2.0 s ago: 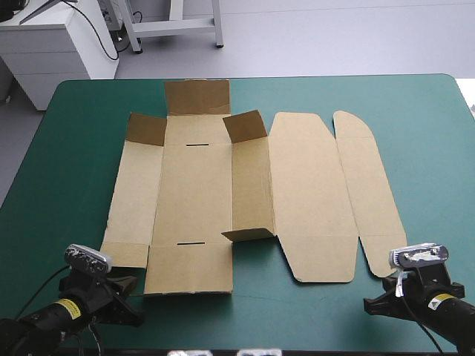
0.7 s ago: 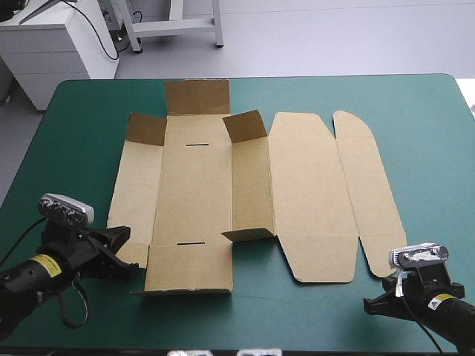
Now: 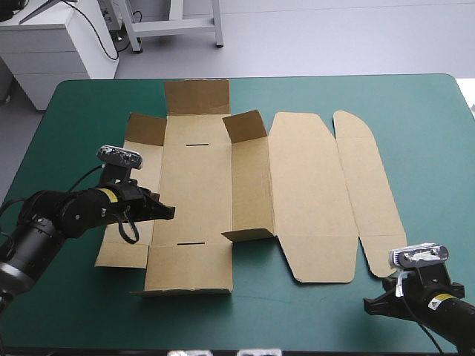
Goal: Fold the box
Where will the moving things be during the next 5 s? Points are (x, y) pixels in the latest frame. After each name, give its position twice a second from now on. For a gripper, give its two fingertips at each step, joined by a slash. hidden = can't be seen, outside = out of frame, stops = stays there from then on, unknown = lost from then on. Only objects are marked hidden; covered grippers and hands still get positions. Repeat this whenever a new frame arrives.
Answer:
brown cardboard box: (249, 196) (249, 196) (249, 196) (249, 196) (249, 196) (249, 196) (249, 196) (249, 195) (252, 194) (252, 190) (239, 181)
left gripper: (156, 194)/(158, 199) (107, 183)/(107, 188) (78, 194)/(78, 198) (102, 196)/(102, 202) (106, 195)/(102, 205) (123, 203)/(116, 212) (138, 210)/(129, 218) (152, 216)/(146, 221) (148, 217)/(145, 221) (146, 210)/(144, 213) (131, 179)/(129, 183)

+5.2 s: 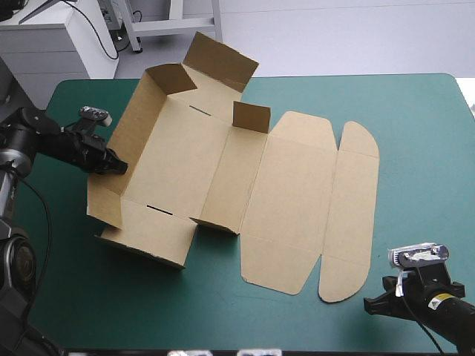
brown cardboard box: (235, 178) (250, 197) (265, 216) (280, 221) (290, 216) (291, 224) (290, 224) (290, 223) (289, 223) (287, 224) (285, 225)
left gripper: (126, 168)/(123, 172) (169, 152)/(168, 153) (212, 136)/(213, 134) (246, 125)/(247, 121) (261, 125)/(261, 123) (267, 125)/(267, 129) (265, 124)/(265, 129) (262, 125)/(262, 129) (257, 125)/(257, 129) stops
right gripper: (384, 280)/(387, 277) (384, 280)/(387, 277) (384, 280)/(387, 277) (384, 280)/(388, 277) (387, 269)/(390, 266) (390, 217)/(393, 214) (384, 143)/(386, 139) (375, 103)/(376, 98) (383, 114)/(384, 110) (377, 125)/(377, 121) (371, 135)/(371, 131)

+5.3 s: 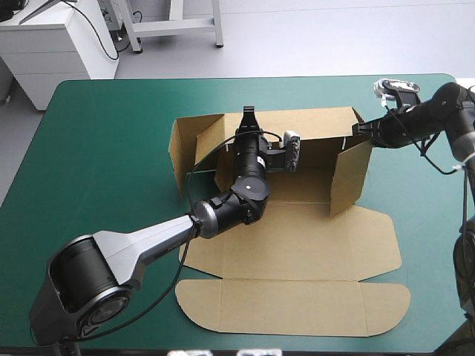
left gripper: (254, 125)/(254, 129) (254, 125)/(254, 129) (254, 125)/(254, 130) (253, 125)/(253, 130) (252, 124)/(252, 129) (251, 123)/(251, 128) (252, 122)/(252, 130) (256, 119)/(256, 139) (277, 130)/(276, 156) (281, 143)/(280, 169) (220, 115)/(233, 134)
right gripper: (367, 142)/(367, 137) (361, 160)/(361, 156) (357, 176)/(358, 167) (352, 178)/(355, 171) (344, 166)/(350, 171) (340, 155)/(347, 169) (345, 149)/(350, 161) (343, 148)/(351, 156) stops

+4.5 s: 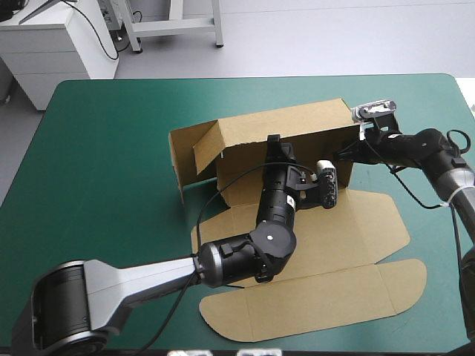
brown cardboard box: (290, 220) (288, 222) (282, 249) (265, 255) (267, 255) (266, 250) (263, 240) (261, 234) (264, 235) (276, 240) (288, 231)
left gripper: (281, 144)/(280, 169) (217, 113)/(231, 133) (104, 94)/(122, 103) (69, 104)/(74, 114) (77, 124)/(79, 131) (82, 133)/(83, 139) (84, 135)/(85, 140) (86, 136)/(87, 141) (88, 137)/(88, 142) (95, 141)/(96, 146) (104, 138)/(104, 143)
right gripper: (341, 146)/(350, 152) (341, 148)/(350, 153) (333, 168)/(341, 173) (326, 177)/(334, 180) (322, 170)/(330, 173) (321, 163)/(331, 165) (324, 156)/(335, 158) (323, 153)/(334, 154) (316, 159)/(326, 158) (313, 166)/(320, 165) (327, 158)/(333, 158)

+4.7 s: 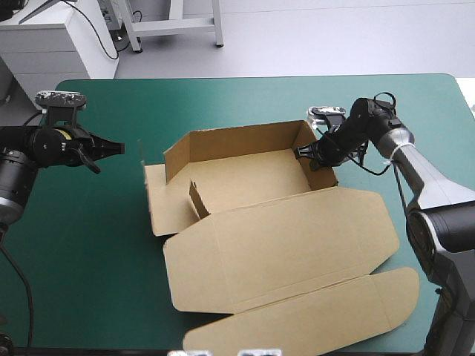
brown cardboard box: (281, 243) (293, 224) (304, 205) (303, 192) (280, 189) (261, 190) (251, 203) (238, 210) (236, 213) (234, 217) (243, 216)
left gripper: (99, 142)/(99, 148) (107, 135)/(107, 139) (115, 127)/(115, 131) (126, 123)/(126, 126) (140, 124)/(140, 127) (151, 127)/(151, 131) (147, 138)/(147, 143) (148, 143)/(147, 148) (152, 152)/(145, 162) (155, 161)/(144, 176) (161, 160)/(149, 172)
right gripper: (312, 168)/(318, 168) (337, 152)/(344, 152) (363, 135)/(370, 135) (371, 123)/(378, 124) (350, 120)/(357, 121) (328, 119)/(335, 120) (301, 126)/(308, 128) (285, 130)/(292, 132) (274, 132)/(281, 133) (264, 134)/(271, 134) (277, 136)/(284, 136)

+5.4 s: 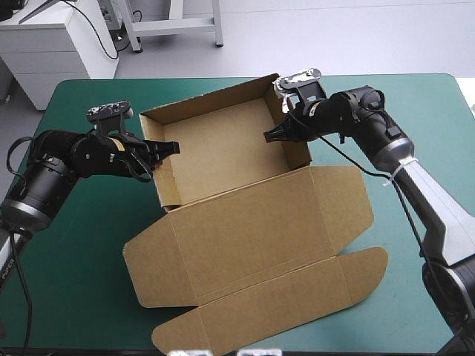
brown cardboard box: (249, 216) (250, 227) (244, 251) (243, 262) (245, 268) stops
left gripper: (165, 159)/(152, 170) (172, 152)/(158, 158) (179, 168)/(170, 170) (184, 179)/(178, 179) (190, 185)/(183, 185) (199, 189)/(178, 187) (200, 157)/(174, 156) (172, 152)/(152, 156) (130, 168)/(119, 182) (107, 224)/(112, 237) (96, 276)/(115, 286)
right gripper: (288, 139)/(295, 139) (303, 149)/(309, 149) (309, 179)/(315, 178) (307, 194)/(313, 193) (307, 200)/(313, 199) (306, 202)/(320, 199) (305, 182)/(322, 179) (305, 170)/(323, 167) (307, 166)/(325, 165) (305, 171)/(323, 170) (303, 178)/(321, 176)

